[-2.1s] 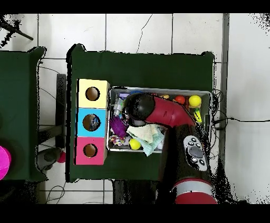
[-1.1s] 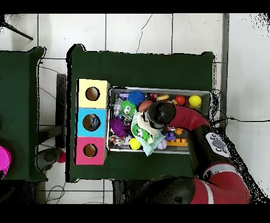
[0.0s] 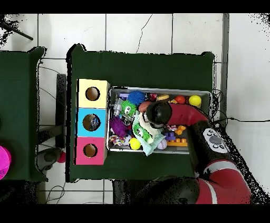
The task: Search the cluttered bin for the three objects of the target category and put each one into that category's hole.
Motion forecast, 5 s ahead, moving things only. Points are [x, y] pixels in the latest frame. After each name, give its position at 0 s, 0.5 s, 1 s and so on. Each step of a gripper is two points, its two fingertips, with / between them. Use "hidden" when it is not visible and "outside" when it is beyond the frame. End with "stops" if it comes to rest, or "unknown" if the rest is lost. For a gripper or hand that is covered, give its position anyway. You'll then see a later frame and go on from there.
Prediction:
cream cloth: [148, 124] [150, 124] [152, 124] [158, 122] [165, 119] [170, 118] [177, 119] [190, 116] [196, 114] [194, 112] [189, 112]
mint green cloth: [147, 135] [148, 134] [149, 134] [152, 132] [156, 130] [158, 129] stops
green spiky ball with eyes: [142, 132] [143, 130] [145, 130] [149, 128] [154, 124] [157, 122] [159, 122] stops
gripper: [151, 116]/[151, 116] [153, 113]/[153, 113] [155, 113]/[155, 113] [161, 111]/[161, 111] [169, 109]/[169, 109] [174, 107]/[174, 107] [180, 106]/[180, 106] [195, 103]/[195, 103] [206, 98]/[206, 98] [201, 98]/[201, 98] [190, 102]/[190, 102]

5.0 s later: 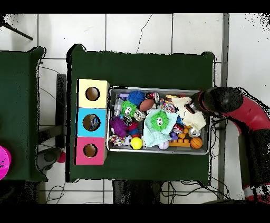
gripper: [187, 104]/[189, 103] [182, 108]/[187, 103] [173, 113]/[178, 108] [155, 121]/[161, 117] [143, 126]/[150, 122] [148, 125]/[155, 121] [157, 120]/[164, 115] [155, 121]/[162, 118] [156, 123]/[163, 120] [155, 120]/[162, 119] [154, 121]/[161, 121]

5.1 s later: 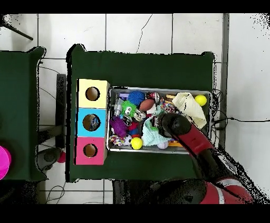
green spiky ball with eyes: [159, 121] hidden hidden hidden hidden hidden hidden hidden [163, 111] stops
gripper: [155, 120]/[160, 120] [155, 119]/[155, 119] [158, 117]/[158, 117] [163, 114]/[163, 114] [169, 110]/[169, 110] [166, 110]/[171, 104] [165, 116]/[170, 110] [148, 136]/[155, 132] [138, 135]/[145, 131] [139, 124]/[145, 120] [143, 127]/[148, 121]

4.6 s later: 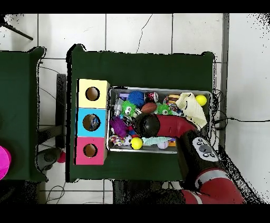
mint green cloth: [157, 127] [157, 127] [157, 126] [159, 125] [170, 124] [173, 122] [176, 119] [177, 117] [180, 112] [185, 106] [186, 102]
green spiky ball with eyes: [163, 111] [163, 111] [163, 111] [163, 111] [164, 110] [166, 109] [167, 107] [167, 106] [168, 105] [169, 103] hidden
gripper: [138, 124]/[144, 119] [146, 126]/[149, 122] [149, 122]/[149, 122] [158, 120]/[158, 120] [176, 115]/[176, 115] [183, 112]/[183, 112] [183, 108]/[183, 108] [183, 105]/[183, 105] [186, 99]/[186, 99] [193, 92]/[193, 92] [194, 91]/[194, 91]

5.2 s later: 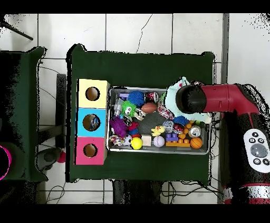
mint green cloth: [186, 101] [179, 104] [175, 110] [174, 113] [174, 113] [176, 112] [177, 111] [177, 111] [177, 112] [176, 113] [174, 114]
gripper: [194, 91]/[194, 91] [189, 99]/[189, 99] [179, 110]/[179, 110] [169, 116]/[169, 116] [167, 121]/[167, 121] [176, 116]/[176, 116] [184, 112]/[184, 112] [187, 111]/[190, 107] [187, 111]/[192, 104] [176, 106]/[182, 100] [159, 103]/[167, 98]

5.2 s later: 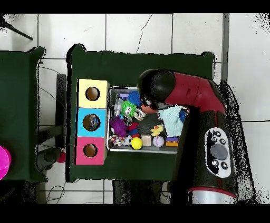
gripper: [154, 100]/[162, 96] [153, 102]/[162, 98] [164, 93]/[173, 90] [162, 97]/[171, 94] [157, 110]/[165, 108] [154, 114]/[162, 113] [151, 118]/[159, 117] [149, 119]/[157, 118] [148, 118]/[156, 117] [150, 119]/[157, 118] [156, 114]/[163, 111]

